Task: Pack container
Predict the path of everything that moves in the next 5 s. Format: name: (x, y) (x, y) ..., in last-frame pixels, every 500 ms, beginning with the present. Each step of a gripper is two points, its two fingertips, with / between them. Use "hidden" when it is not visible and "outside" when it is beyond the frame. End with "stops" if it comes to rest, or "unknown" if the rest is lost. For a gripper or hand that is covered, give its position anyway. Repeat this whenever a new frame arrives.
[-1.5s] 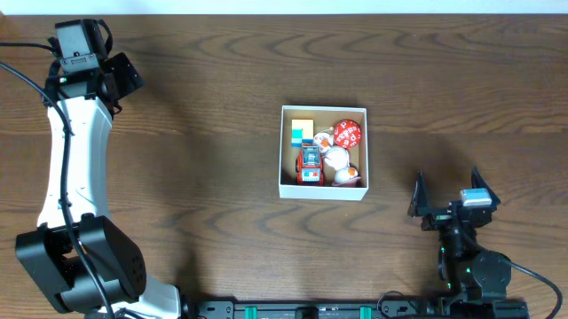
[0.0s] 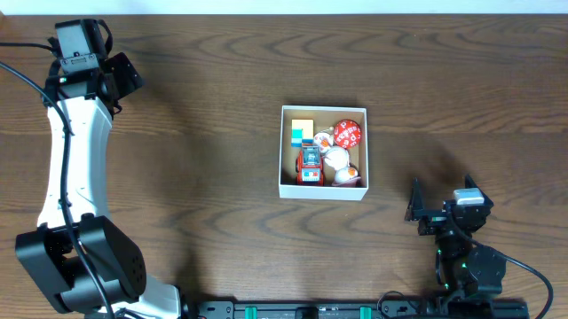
robot's left gripper: (79, 98)/(122, 77) (79, 98)/(122, 78) (67, 96)/(114, 74) (14, 161)/(76, 124) (53, 202)/(105, 169) (90, 193)/(133, 167) (103, 193)/(146, 172) (116, 196)/(158, 178) (129, 193)/(172, 178) (137, 190)/(180, 178) (137, 190)/(180, 178)

